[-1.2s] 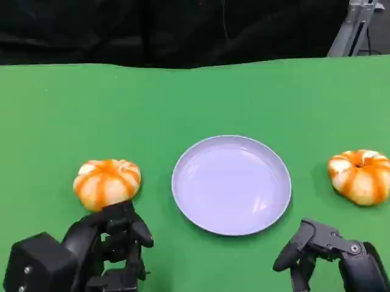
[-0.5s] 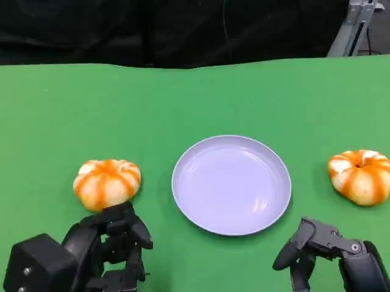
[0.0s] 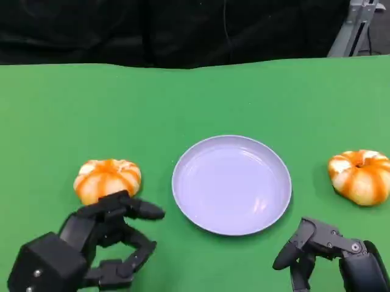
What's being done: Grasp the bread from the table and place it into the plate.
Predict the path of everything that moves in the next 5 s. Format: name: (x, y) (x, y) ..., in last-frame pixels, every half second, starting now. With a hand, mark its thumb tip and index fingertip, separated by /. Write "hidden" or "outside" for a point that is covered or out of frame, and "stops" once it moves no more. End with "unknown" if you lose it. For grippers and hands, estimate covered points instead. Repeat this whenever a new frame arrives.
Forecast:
orange striped ring bread: (107, 184) (107, 184) (107, 184) (107, 184) (108, 183) (109, 181) (111, 179) (118, 177) (128, 162) (158, 162) (196, 170)
left robot hand: (127, 231)/(165, 215) (147, 239)/(152, 179) (126, 228)/(141, 159) (111, 219)/(129, 154) (109, 214)/(121, 160) (111, 208)/(118, 164) (112, 202)/(117, 166) (125, 197)/(127, 167) (135, 182)/(138, 150) (155, 181)/(167, 146) (179, 188)/(202, 149)
right robot hand: (295, 262)/(274, 268) (293, 259)/(272, 265) (291, 258)/(271, 263) (290, 257)/(270, 263) (290, 259)/(270, 265) (290, 260)/(269, 266) (289, 260)/(269, 266) (289, 260)/(269, 266) (288, 259)/(268, 265) (288, 261)/(268, 266) (287, 263)/(267, 268)

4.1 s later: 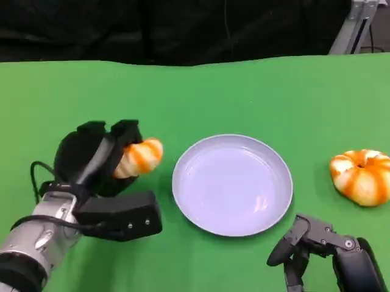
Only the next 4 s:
orange striped ring bread: (131, 157) (168, 164) (206, 172) (243, 179) (251, 182) stops
left robot hand: (136, 176)/(141, 144) (161, 183)/(176, 147) (186, 189)/(211, 150) (210, 196)/(246, 153) (210, 193)/(243, 137) (195, 190)/(215, 145) (169, 215)/(183, 182) (145, 260)/(155, 236) (143, 268)/(149, 243)

